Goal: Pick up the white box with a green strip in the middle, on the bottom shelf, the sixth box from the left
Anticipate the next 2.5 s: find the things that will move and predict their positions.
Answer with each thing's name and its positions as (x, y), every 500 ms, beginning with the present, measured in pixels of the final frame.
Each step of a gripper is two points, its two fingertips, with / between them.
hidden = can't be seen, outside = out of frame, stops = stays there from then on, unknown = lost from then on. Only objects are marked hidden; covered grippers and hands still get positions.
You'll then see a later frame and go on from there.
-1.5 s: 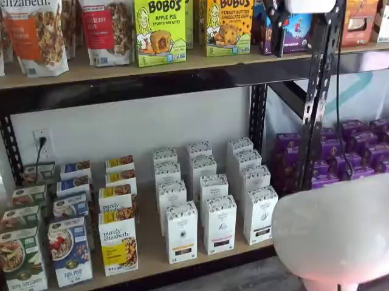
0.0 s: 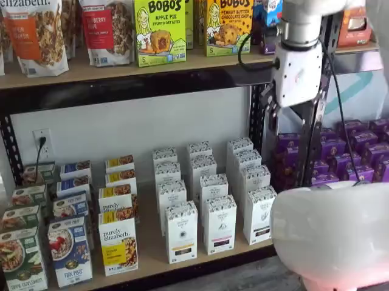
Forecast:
black two-finger robot gripper: (272, 149)/(308, 147) (265, 167)/(297, 165) (261, 184)/(291, 182) (260, 201)/(288, 197) (260, 209)/(288, 205) (256, 211)/(283, 207)

